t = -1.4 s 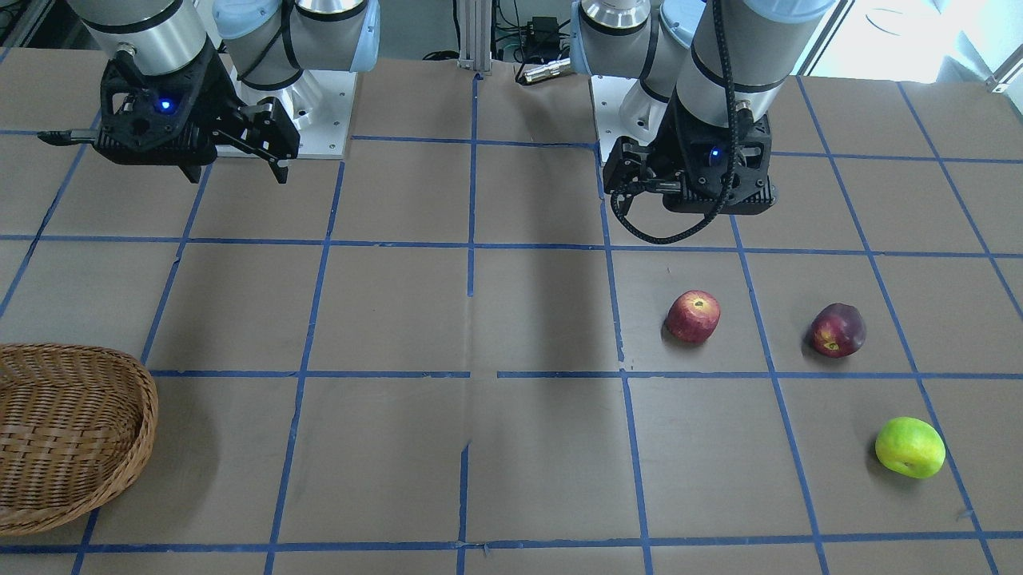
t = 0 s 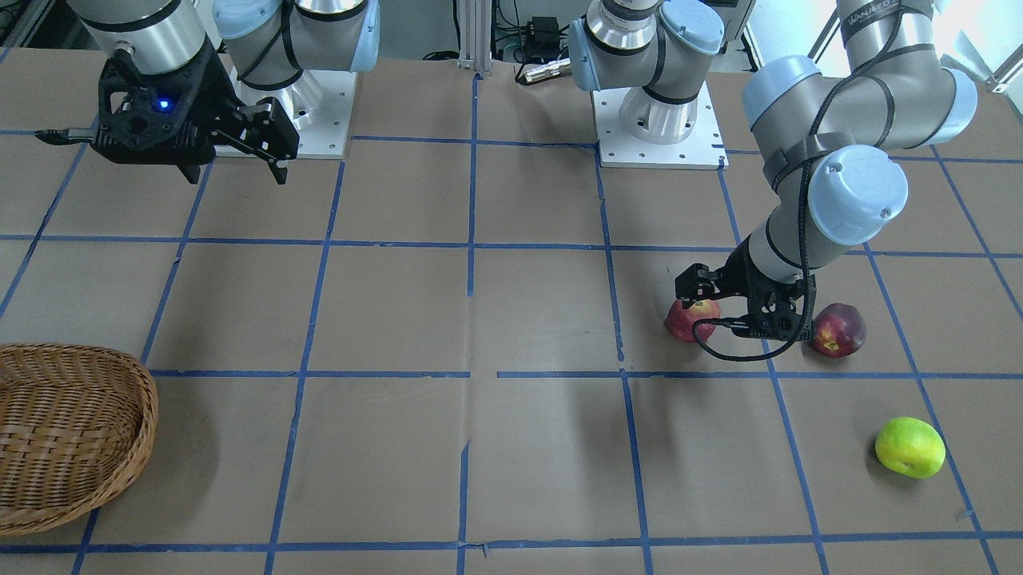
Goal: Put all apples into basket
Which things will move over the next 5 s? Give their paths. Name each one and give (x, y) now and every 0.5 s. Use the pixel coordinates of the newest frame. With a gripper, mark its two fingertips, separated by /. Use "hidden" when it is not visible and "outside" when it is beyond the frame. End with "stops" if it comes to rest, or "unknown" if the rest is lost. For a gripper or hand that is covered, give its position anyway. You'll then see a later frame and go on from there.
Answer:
red apple: (692, 316) (694, 318) (695, 321) (697, 323) (635, 326) (574, 330) (513, 334) stops
robot's left gripper: (744, 308)/(685, 304) (730, 313)/(676, 309) (716, 314)/(665, 311) (712, 319)/(670, 317) (605, 312)/(562, 313) (541, 324)/(498, 325) (540, 332)/(489, 333) (672, 356)/(613, 355) (844, 370)/(787, 353) (888, 384)/(833, 357) (872, 368)/(822, 342)
robot's right gripper: (282, 180)/(202, 179) (282, 182)/(202, 180) (279, 182)/(199, 180) (264, 187)/(184, 183) (259, 194)/(180, 190) (269, 230)/(195, 226) (315, 283)/(243, 278) (384, 303)/(316, 296) (471, 319)/(408, 311) (532, 318)/(475, 306) (542, 331)/(488, 320)

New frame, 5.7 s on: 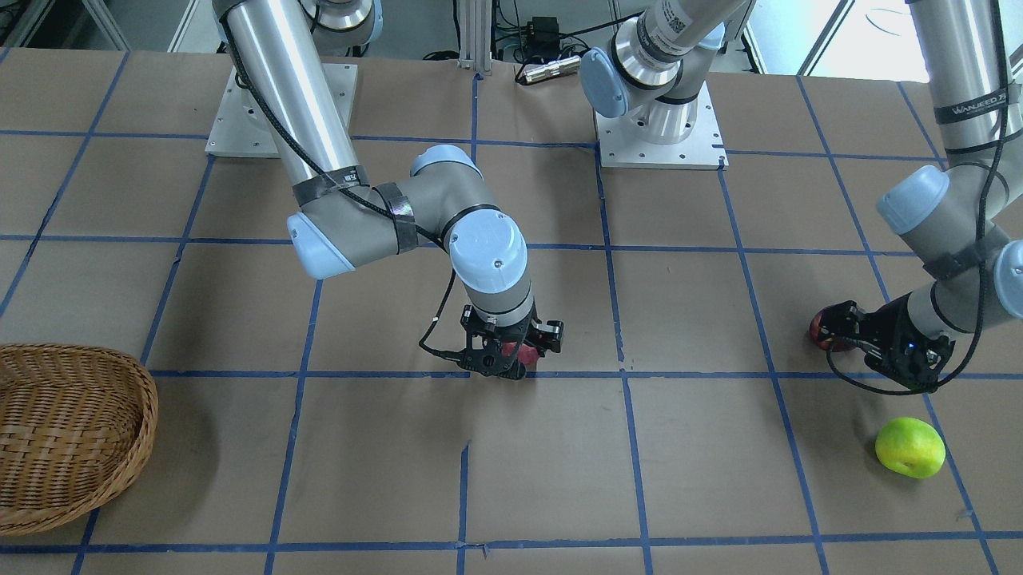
red apple: (516, 342) (453, 332) (338, 327) (162, 338) (63, 369) (0, 393) hidden hidden hidden hidden hidden
dark red apple: (836, 331) (834, 328) (833, 325) (835, 323) (844, 325) (832, 332) (676, 343) (545, 352) (519, 354) (494, 356) (494, 356)
robot's left gripper: (869, 364)/(819, 338) (846, 356)/(800, 330) (842, 344)/(796, 319) (844, 337)/(802, 306) (852, 335)/(810, 303) (851, 345)/(810, 323) (690, 347)/(643, 339) (556, 342)/(508, 344) (518, 353)/(471, 355) (518, 349)/(463, 352) (562, 359)/(501, 361)
robot's right gripper: (542, 350)/(494, 340) (522, 343)/(475, 335) (379, 338)/(327, 328) (178, 343)/(120, 336) (43, 381)/outside outside outside outside outside (82, 362)/(1, 358) (195, 344)/(114, 344)

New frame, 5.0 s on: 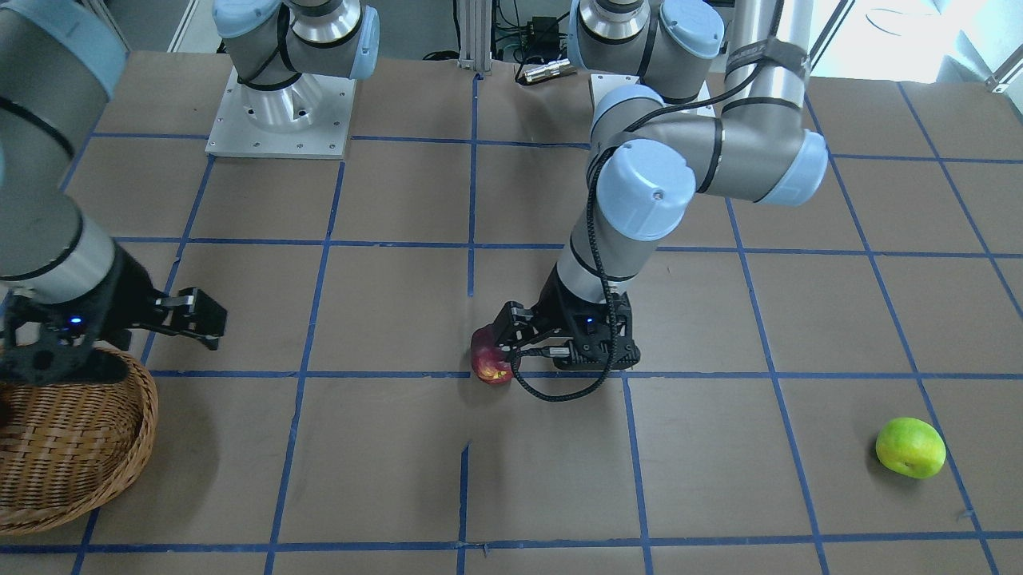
dark red apple: (494, 356) (494, 356) (494, 356) (494, 357) (494, 358) (494, 359) (442, 352) (379, 344) (198, 366) (10, 390) (10, 403)
robot's left gripper: (569, 357)/(507, 358) (689, 331)/(626, 317) (754, 321)/(692, 306) (781, 320)/(722, 303) (792, 320)/(736, 301) (796, 326)/(741, 305) (795, 330)/(741, 310) (798, 332)/(744, 312) (833, 354)/(774, 334) (913, 415)/(844, 396) (964, 445)/(896, 425)
robot's right gripper: (208, 343)/(127, 343) (385, 322)/(311, 329) (475, 336)/(408, 343) (520, 350)/(459, 353) (519, 353)/(461, 356) (522, 357)/(466, 359) (517, 362)/(470, 364) (426, 348)/(372, 344) (181, 345)/(120, 340) (42, 383)/outside (21, 417)/outside

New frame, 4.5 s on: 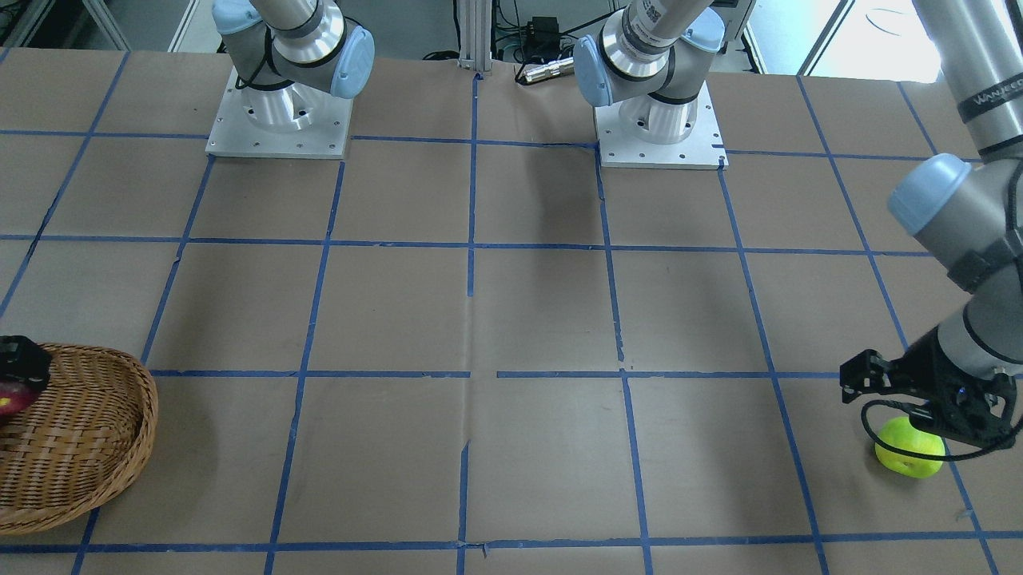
dark red apple: (10, 390) (10, 403) (10, 416) (17, 412) (26, 405) (34, 398) stops
green apple: (910, 447) (910, 447) (910, 447) (909, 447) (908, 447) (897, 445) (784, 421) (671, 398) (602, 396) (537, 396) (487, 395)
robot's left gripper: (911, 414)/(843, 396) (964, 445)/(895, 425) (966, 453)/(900, 431) (953, 456)/(889, 435) (935, 458)/(874, 437) (929, 454)/(874, 435) (858, 426)/(800, 408) (702, 400)/(645, 393) (572, 386)/(517, 386) (515, 386)/(463, 389) (528, 389)/(469, 392)
robot's right gripper: (43, 382)/outside (21, 417)/outside (30, 421)/outside (37, 415)/outside (57, 375)/outside (133, 345)/(53, 349) (153, 340)/(75, 343) (191, 339)/(113, 340) (216, 337)/(139, 337) (241, 335)/(165, 333) (274, 334)/(199, 330)

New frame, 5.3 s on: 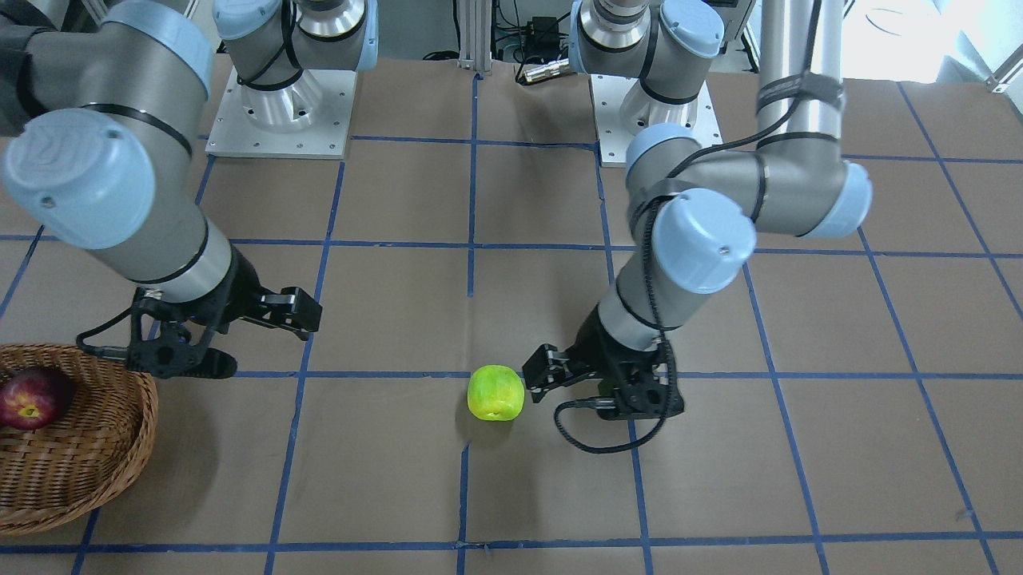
green apple: (496, 393) (490, 392) (488, 392) (489, 394) (490, 396) (491, 399) (448, 388) (340, 384) (211, 384) (83, 384) (72, 410)
robot's left gripper: (591, 393)/(529, 395) (672, 326)/(605, 323) (718, 269)/(643, 265) (743, 239)/(666, 238) (764, 230)/(683, 230) (756, 239)/(678, 239) (757, 216)/(680, 217) (756, 219)/(679, 220) (760, 228)/(682, 229) stops
robot's right gripper: (302, 332)/(228, 326) (410, 342)/(341, 330) (489, 375)/(427, 358) (513, 390)/(455, 373) (515, 394)/(459, 378) (515, 406)/(464, 391) (492, 398)/(440, 382) (348, 365)/(288, 348) (186, 359)/(121, 349) (122, 393)/(57, 385) (106, 424)/(41, 418)

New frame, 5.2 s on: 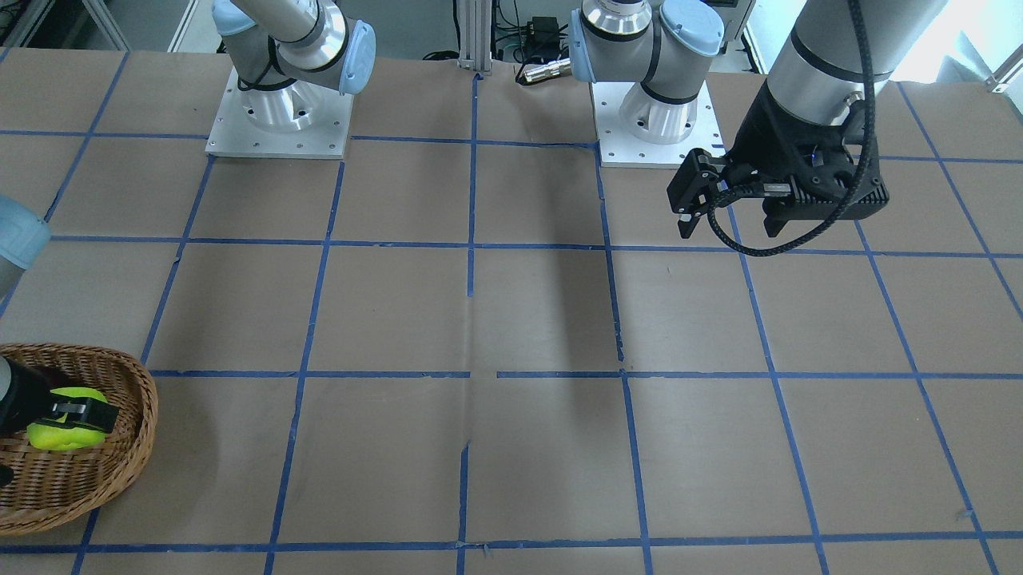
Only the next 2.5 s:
green apple: (69, 418) (82, 422) (95, 425) (99, 422) (103, 419) (105, 417)
robot's right gripper: (106, 425)/(41, 419) (108, 407)/(36, 401) (174, 325)/(95, 321) (285, 219)/(202, 218) (281, 198)/(199, 196) (264, 196)/(184, 187)

